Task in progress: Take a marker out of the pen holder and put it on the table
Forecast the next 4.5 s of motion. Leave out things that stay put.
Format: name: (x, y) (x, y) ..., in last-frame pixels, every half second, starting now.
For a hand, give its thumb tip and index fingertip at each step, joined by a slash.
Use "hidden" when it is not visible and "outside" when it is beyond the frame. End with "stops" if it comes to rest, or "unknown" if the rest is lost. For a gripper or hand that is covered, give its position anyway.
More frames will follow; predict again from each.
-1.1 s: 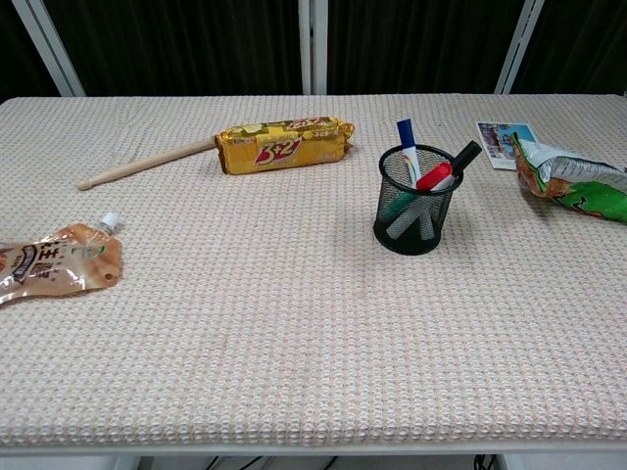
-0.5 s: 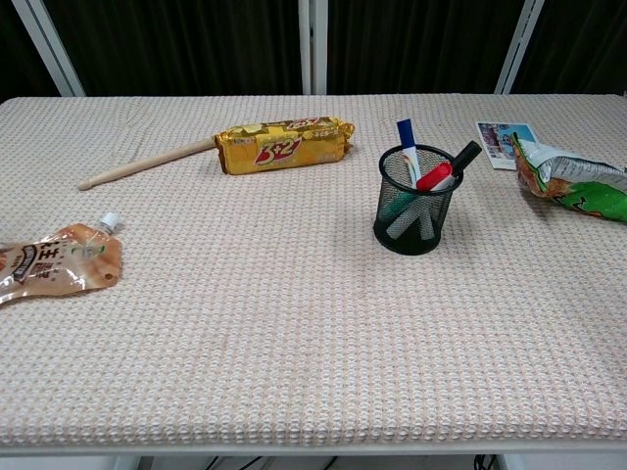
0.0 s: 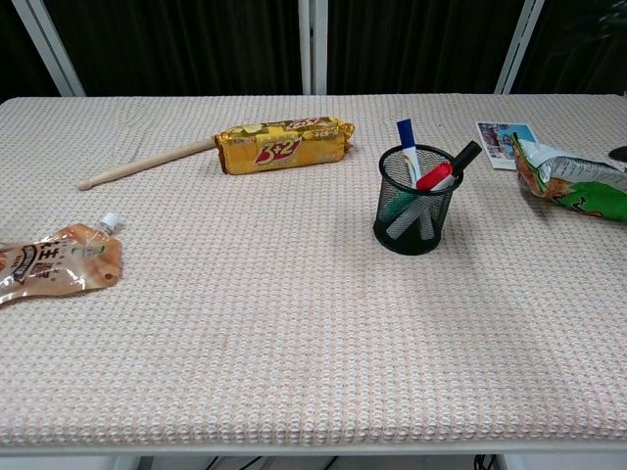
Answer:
white marker with black cap: (434, 190) (434, 190) (434, 190) (438, 183) (447, 165) (566, 113) (612, 201) (561, 233) (487, 269) (472, 281)
green marker with red cap: (415, 192) (415, 192) (415, 192) (412, 191) (403, 187) (421, 192) stops
five-fingered robot hand: (610, 155)/(553, 55) (508, 173)/(467, 111) (482, 170)/(458, 136) (475, 157)/(463, 139) (482, 138)/(473, 123) (623, 65)/(609, 43) outside (609, 215)/(584, 175) (544, 242)/(484, 115) outside

